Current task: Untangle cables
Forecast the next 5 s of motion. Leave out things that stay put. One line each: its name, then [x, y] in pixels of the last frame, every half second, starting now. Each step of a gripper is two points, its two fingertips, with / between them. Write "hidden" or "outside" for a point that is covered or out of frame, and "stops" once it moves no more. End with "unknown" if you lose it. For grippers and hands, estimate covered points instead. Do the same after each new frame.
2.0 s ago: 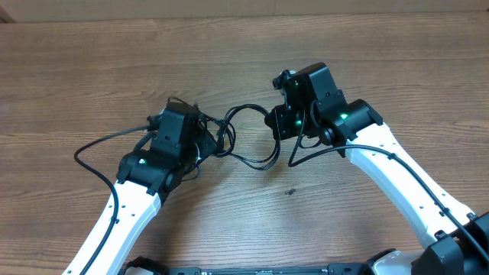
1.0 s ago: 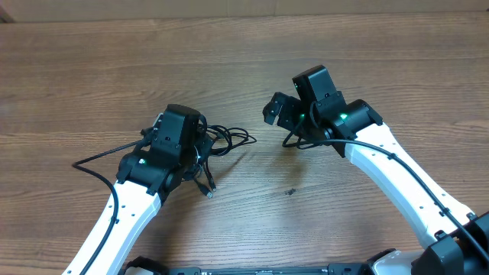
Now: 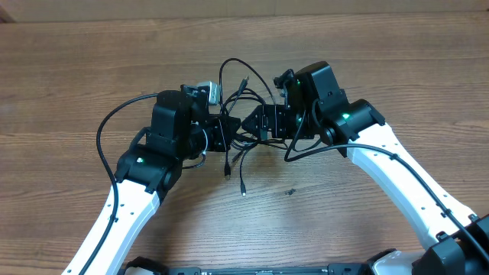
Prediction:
tangled black cables: [243, 122] [244, 128] [250, 136] [252, 139] [255, 143] [254, 147] [248, 153] [246, 153] [245, 152] [237, 146] [234, 138]
robot's left gripper: [240, 122]/[240, 122] [224, 132]/[250, 130] [190, 152]/[227, 145] [176, 160]/[213, 151] [169, 152]/[207, 139] [206, 121]/[242, 131] [213, 125]/[245, 145] [226, 135]/[227, 135] [222, 134]/[223, 134] [212, 136]/[212, 136] [203, 134]/[203, 134]
robot's right gripper: [246, 126]/[270, 127] [259, 127]/[259, 127] [260, 126]/[260, 126] [262, 127]/[262, 127] [264, 130]/[264, 130] [262, 139]/[262, 139] [255, 144]/[255, 144] [251, 146]/[251, 146] [244, 151]/[256, 142] [253, 135]/[280, 135] [254, 129]/[282, 134]

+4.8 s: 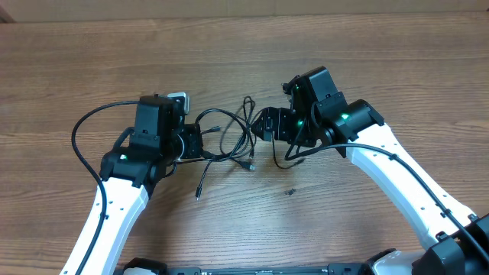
tangled black cables: [231, 140] [238, 135] [245, 133] [249, 133] [255, 133] [264, 136] [274, 147] [280, 153] stops
robot's left gripper: [198, 134]/[198, 134] [217, 126]/[217, 126] [233, 124]/[233, 124] [245, 126]/[245, 126] [250, 121]/[250, 121] [251, 123]/[251, 123] [234, 136]/[236, 136] [220, 147]/[250, 146] [264, 151]/[293, 156] [277, 157]/[301, 160] [282, 156]/[282, 156]
robot's right gripper: [255, 130]/[283, 135] [253, 130]/[276, 132] [261, 125]/[283, 127] [264, 119]/[279, 120] [268, 122]/[277, 122] [294, 118]/[301, 120] [335, 117]/[341, 119] [315, 115]/[350, 127] [310, 110]/[342, 126] [310, 109]/[342, 125] [311, 113]/[343, 130]

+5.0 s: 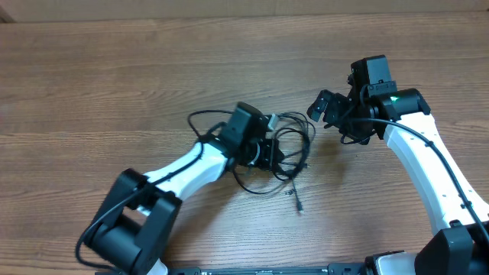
tangled black cables: [278, 152] [255, 133] [252, 127] [258, 137] [259, 145] [246, 137] [232, 127] [228, 122] [245, 128] [262, 134] [265, 132]
robot's left gripper: [282, 156]/[282, 156] [242, 120]/[242, 120] [257, 138]/[257, 138] [259, 149]/[259, 149] [260, 159]/[260, 159] [258, 142]/[258, 142] [241, 106]/[241, 106] [241, 107]/[241, 108] [263, 117]/[263, 117] [280, 133]/[280, 133] [276, 144]/[276, 144]
robot's right gripper: [311, 113]/[343, 130] [292, 120]/[320, 128] [278, 119]/[298, 120] [278, 113]/[300, 117] [295, 100]/[324, 109] [290, 111]/[317, 119] [282, 119]/[304, 125] [282, 116]/[305, 119] [273, 115]/[296, 112] [271, 110]/[295, 106] [284, 101]/[312, 101]

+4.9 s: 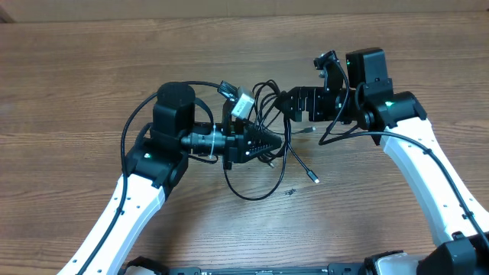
tangled black cables: [267, 131] [257, 133] [247, 135] [230, 122] [221, 127] [224, 127] [224, 123] [219, 116] [225, 107] [223, 107] [228, 109]
robot's left gripper: [280, 144]/[280, 144] [253, 135]/[253, 135] [250, 139]/[250, 139] [237, 100]/[237, 100] [213, 87]/[213, 86] [207, 84]/[207, 84] [209, 85]/[208, 85] [224, 93]/[224, 93] [233, 117]/[234, 117] [231, 124]/[231, 124] [241, 128]/[241, 128]
robot's right gripper: [280, 103]/[308, 102] [297, 96]/[324, 99] [319, 96]/[347, 106] [301, 111]/[322, 122] [257, 139]/[279, 138] [240, 154]/[261, 147] [253, 145]/[253, 145] [256, 141]/[256, 141] [280, 119]/[280, 119] [284, 105]/[284, 105] [282, 96]/[282, 96]

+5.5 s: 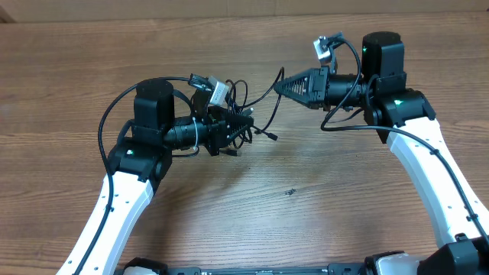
tangled black cables: [239, 115] [241, 109] [235, 103] [236, 100] [244, 104] [242, 101] [240, 92] [234, 80] [223, 77] [214, 77] [219, 86]
robot's left gripper: [253, 121]/[253, 122] [254, 112]/[254, 112] [253, 101]/[253, 101] [260, 98]/[260, 98] [259, 103]/[259, 103] [274, 96]/[274, 96] [272, 79]/[273, 79] [255, 66]/[255, 67] [225, 49]/[225, 49] [234, 59]/[234, 59] [244, 64]/[244, 64]
robot's right gripper: [277, 88]/[277, 88] [277, 75]/[277, 75] [274, 77]/[274, 77] [271, 77]/[271, 77] [283, 59]/[283, 59] [282, 65]/[282, 65] [269, 73]/[275, 91] [276, 68]/[285, 89] [275, 72]/[285, 86] [277, 57]/[288, 72] [279, 50]/[291, 71]

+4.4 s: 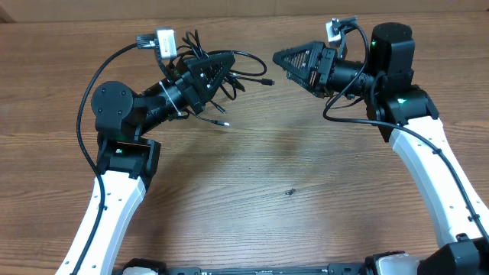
tangled black cables: [213, 75] [218, 84] [223, 94] [226, 100] [225, 102] [219, 106] [221, 120] [224, 112] [222, 95] [213, 98] [209, 98]
robot's left gripper: [233, 58]/[233, 58] [242, 65]/[243, 65] [241, 58]/[241, 57] [240, 57]/[240, 57] [239, 57]/[239, 57] [217, 53]/[217, 52] [207, 65]/[206, 65] [203, 59]/[203, 59] [208, 46]/[208, 46] [197, 42]/[197, 42] [220, 56]/[220, 56]
robot's right gripper: [277, 59]/[288, 72] [279, 52]/[290, 71] [266, 54]/[283, 74] [252, 67]/[276, 85] [259, 70]/[284, 88] [271, 72]/[295, 92] [242, 97]/[266, 103] [223, 125]/[248, 121] [226, 118]/[251, 114] [233, 119]/[259, 116] [260, 95]/[284, 102]

